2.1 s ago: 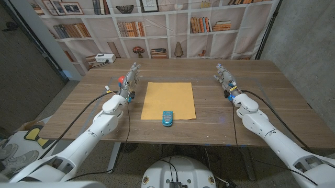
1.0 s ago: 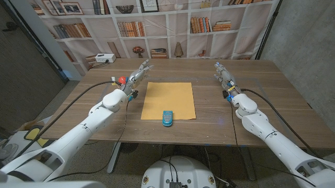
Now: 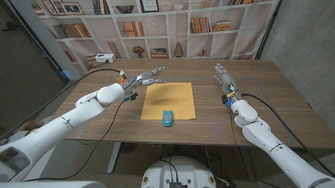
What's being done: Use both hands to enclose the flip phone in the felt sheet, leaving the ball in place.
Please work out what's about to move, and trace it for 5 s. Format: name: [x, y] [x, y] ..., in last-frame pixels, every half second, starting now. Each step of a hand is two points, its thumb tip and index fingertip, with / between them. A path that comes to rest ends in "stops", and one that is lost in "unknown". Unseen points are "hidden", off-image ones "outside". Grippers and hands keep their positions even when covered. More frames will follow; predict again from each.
left robot hand: [167, 81]/[165, 68] [166, 89]/[169, 74] [165, 96]/[173, 80] [164, 103]/[177, 87] [160, 108]/[177, 95] [159, 112]/[178, 103] [160, 114]/[179, 109] [161, 116]/[178, 114] [160, 119]/[177, 119] [160, 121]/[174, 120] [159, 119]/[172, 120]
right robot hand: [215, 77]/[215, 67] [216, 77]/[216, 68] [217, 78]/[218, 69] [218, 79]/[219, 70] [219, 80]/[220, 71] [220, 81]/[222, 72] [221, 83]/[223, 74] [223, 84]/[225, 75] [224, 85]/[227, 76] [223, 84]/[225, 74] [222, 84]/[224, 74]

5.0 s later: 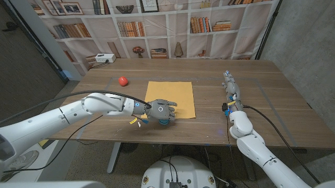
blue flip phone: [164, 116] [168, 112] [168, 104] [165, 99] [161, 95] [160, 93] [164, 92] [167, 93] [168, 94] [169, 93] [170, 94]
left robot hand: [159, 119]/[172, 120] [162, 114]/[176, 114] [163, 107]/[176, 106] [159, 102]/[172, 101] [156, 99]/[169, 98] [156, 96]/[168, 95] [159, 96]/[171, 93] [162, 97]/[174, 93] [163, 97]/[174, 93] [165, 97]/[176, 93] [168, 96]/[181, 89]

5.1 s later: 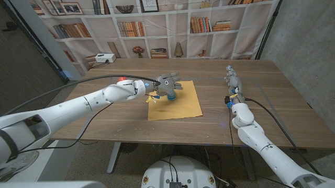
left robot hand: [169, 96]/[182, 88] [168, 96]/[178, 88] [163, 103]/[173, 94] [158, 111]/[167, 102] [153, 118]/[161, 108] [150, 120]/[159, 110] [148, 120]/[157, 111] [149, 118]/[159, 110] [151, 117]/[160, 109] [153, 114]/[164, 105] [156, 113]/[166, 104]
right robot hand: [224, 78]/[227, 68] [223, 79]/[226, 68] [221, 79]/[224, 69] [219, 80]/[221, 70] stops

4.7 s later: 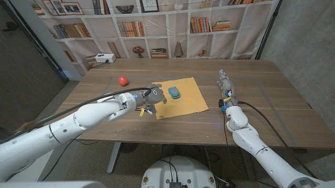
yellow felt sheet: [177, 98] [177, 98] [177, 98] [177, 98] [177, 98] [176, 100] [179, 101] [182, 102] [184, 102] [185, 100] [186, 98]
left robot hand: [155, 112]/[165, 103] [157, 114]/[166, 105] [158, 116]/[167, 107] [160, 118]/[169, 110] [160, 118]/[165, 112] [160, 115]/[164, 111] [163, 107]/[168, 105] [168, 99]/[172, 96] [173, 93]/[176, 91] [178, 88]/[181, 87] [184, 86]/[187, 85]
right robot hand: [217, 82]/[219, 72] [219, 83]/[221, 73] [220, 84]/[222, 74] [221, 85]/[224, 75] [222, 85]/[225, 75] [222, 84]/[225, 74] [222, 83]/[225, 73] [223, 83]/[226, 73] [222, 83]/[225, 74] [219, 82]/[221, 74] [218, 82]/[217, 76]

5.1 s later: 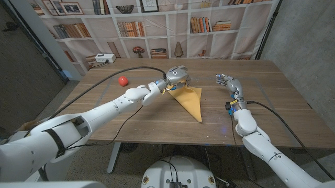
left robot hand: [185, 85]/[188, 85] [191, 86]/[194, 85] [194, 87]/[197, 86] [194, 88]/[197, 87] [194, 88]/[197, 88] [194, 89]/[198, 88] [193, 89]/[200, 85] [191, 83]/[199, 78] [189, 76]/[193, 73] [184, 80]/[185, 83] [183, 83]/[186, 86]
right robot hand: [217, 82]/[217, 76] [216, 83]/[211, 81] [209, 88]/[204, 86] [203, 92]/[200, 91] [197, 96]/[196, 94] [195, 96]/[194, 95] [194, 96]/[193, 96] [193, 95]/[193, 96] stops

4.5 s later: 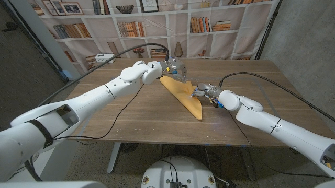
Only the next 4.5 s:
yellow felt sheet: [185, 95] [186, 95] [186, 95] [187, 95] [189, 94] [191, 94] [192, 96] [189, 98] [182, 101] [175, 104]
left robot hand: [184, 80]/[185, 83] [183, 83]/[186, 86] [183, 86]/[186, 89] [183, 89]/[187, 91] [183, 89]/[188, 91] [184, 89]/[188, 91] [184, 90]/[189, 92] [180, 87]/[185, 87] [173, 81]/[179, 77] [165, 75]/[172, 67]
right robot hand: [192, 93]/[191, 96] [192, 93]/[191, 96] [192, 93]/[191, 96] [193, 93]/[192, 94] [197, 89]/[195, 88] [202, 83]/[201, 79] [211, 76]/[212, 71] [216, 73]/[217, 68] [218, 73]/[218, 66] [219, 74]/[219, 65]

